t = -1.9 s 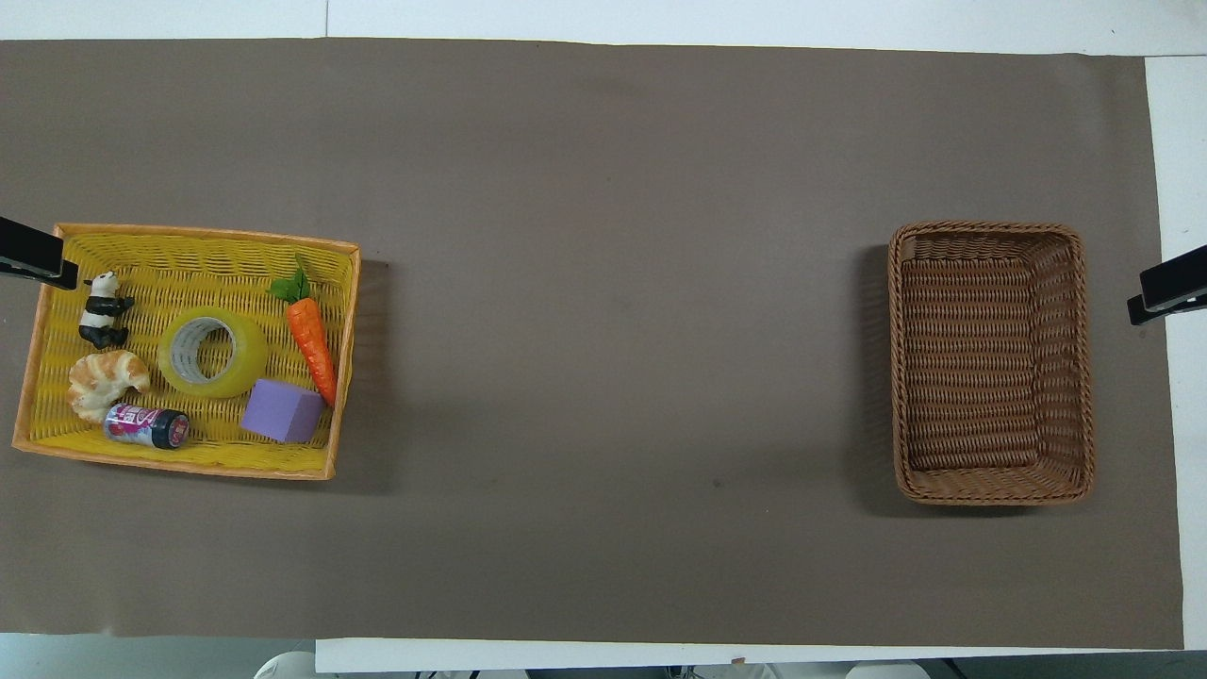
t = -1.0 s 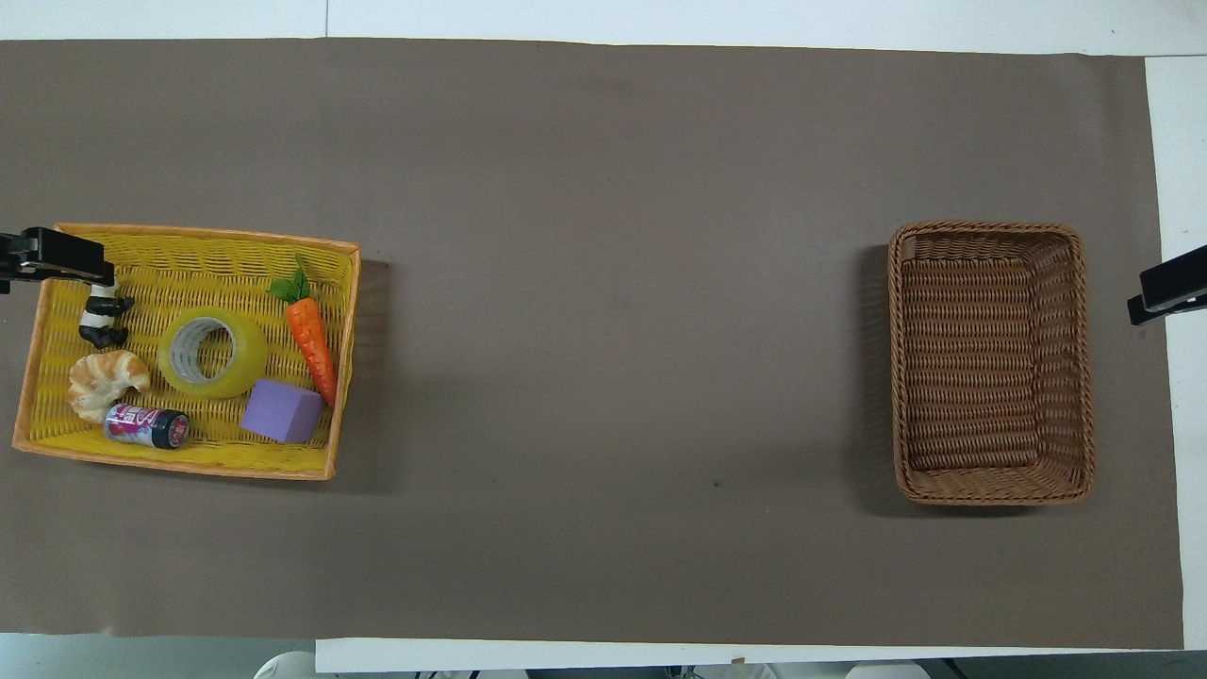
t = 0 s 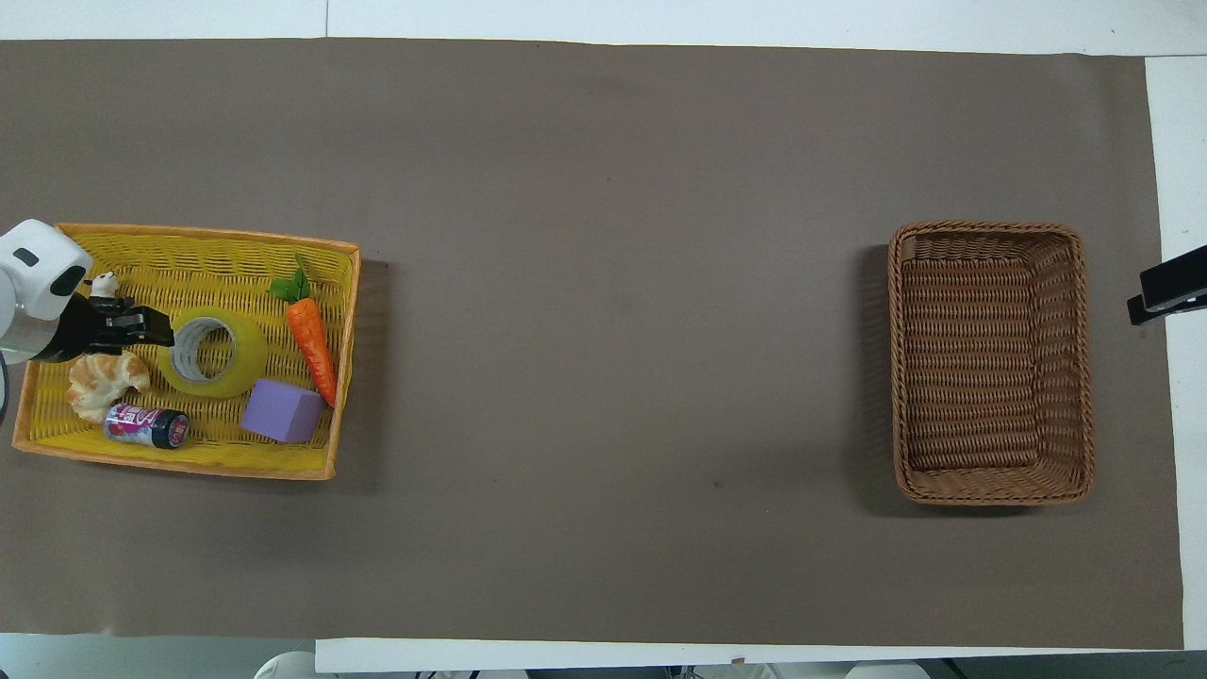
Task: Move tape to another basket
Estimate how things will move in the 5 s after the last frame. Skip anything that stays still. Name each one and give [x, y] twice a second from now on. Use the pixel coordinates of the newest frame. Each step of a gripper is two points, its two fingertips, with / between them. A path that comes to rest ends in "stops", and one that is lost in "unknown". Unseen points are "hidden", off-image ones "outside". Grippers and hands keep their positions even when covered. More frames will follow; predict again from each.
yellow tape roll: [213, 351] [213, 351] [213, 351] [213, 351] [222, 352] [208, 295] [389, 250] [455, 213] [463, 204] [509, 238] [509, 239]
robot's left gripper: [161, 336]/[110, 345] [175, 340]/[124, 349] [188, 347]/[138, 356] [211, 360]/[163, 368] [206, 360]/[182, 363] [181, 315]/[163, 317] [367, 262]/[350, 266] [428, 228]/[410, 233] [435, 220]/[417, 225] [483, 254]/[464, 259] [480, 255]/[462, 261]
robot's right gripper: outside/[1139, 312] outside/[1139, 312] outside/[1139, 312] outside/[1139, 312] outside/[1139, 312] outside/[1139, 312] outside/[1139, 312] outside/[1140, 312] [1093, 277]/[1027, 277] [807, 223]/[776, 197] [680, 265]/[642, 233]

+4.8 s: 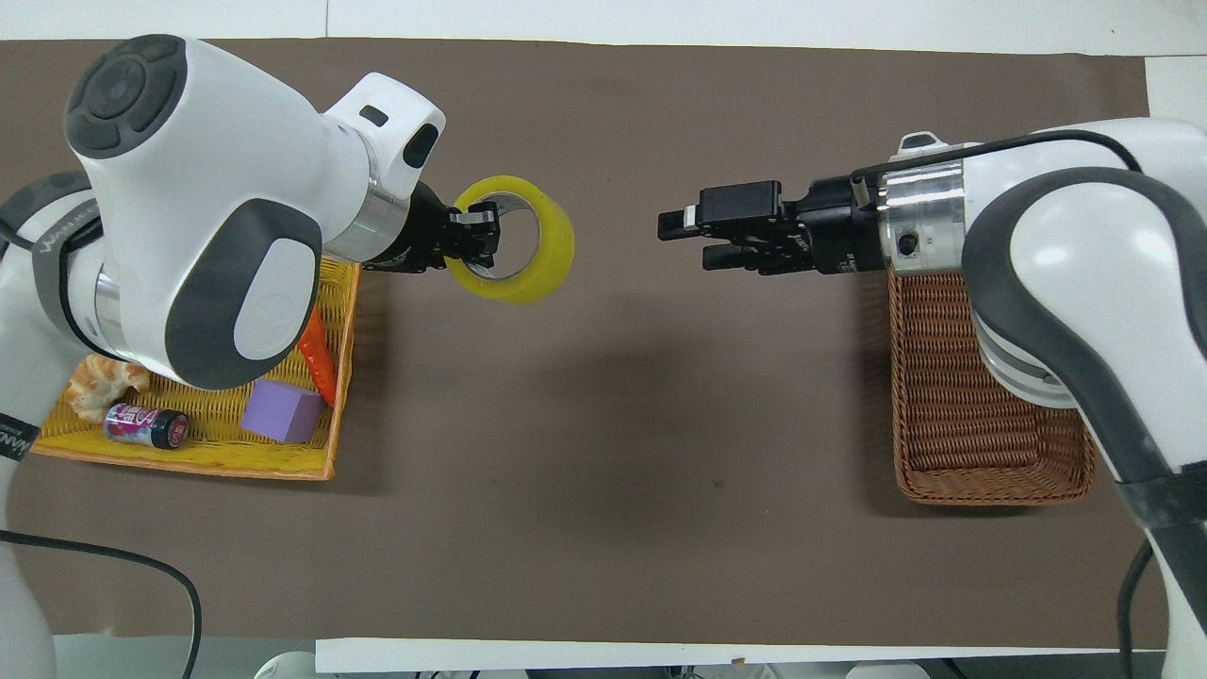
yellow tape roll: [509, 238] [508, 241] [507, 243] [505, 245] [504, 245] [504, 245] [526, 244] [685, 223] [917, 290] [1004, 339] [975, 357]
robot's left gripper: [481, 254]/[463, 259] [480, 257]/[462, 262] [480, 258]/[461, 263] [480, 259]/[461, 264] [479, 260]/[461, 265] [480, 259]/[459, 265] [363, 208]/[288, 234] [99, 200]/[0, 212] [64, 195]/outside [65, 189]/outside [40, 207]/outside
robot's right gripper: [710, 257]/[670, 229] [649, 264]/[610, 231] [592, 273]/[546, 244] [584, 272]/[541, 247] [569, 266]/[541, 252] [569, 266]/[541, 252] [572, 265]/[545, 252] [738, 239]/[719, 226] [1039, 310]/[1036, 303] [1029, 344]/[1027, 338] [1007, 368]/[1001, 364]

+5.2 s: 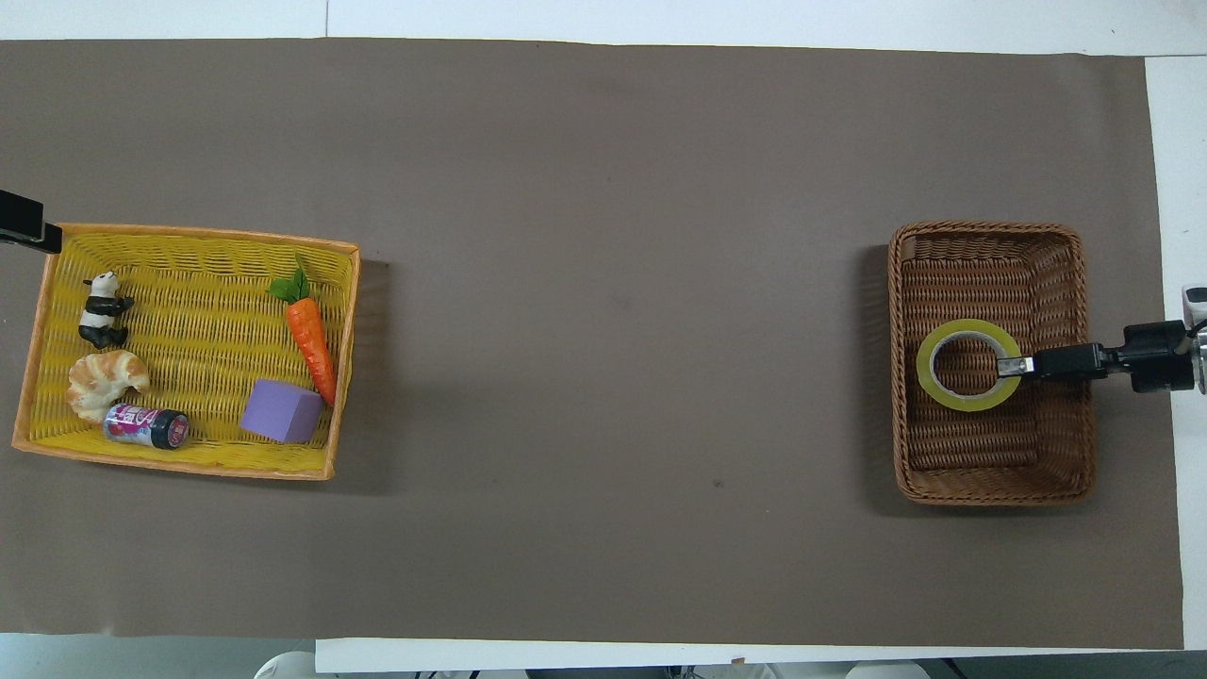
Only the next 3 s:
robot's left gripper: [43, 241]/outside [44, 257]/outside [47, 268]/outside stops
robot's right gripper: [1005, 370]/[998, 366] [1026, 358]/[1008, 359] [1095, 331]/[1062, 345] [1186, 269]/[1110, 283] outside/[1117, 299] outside/[1139, 308] outside/[1156, 312]

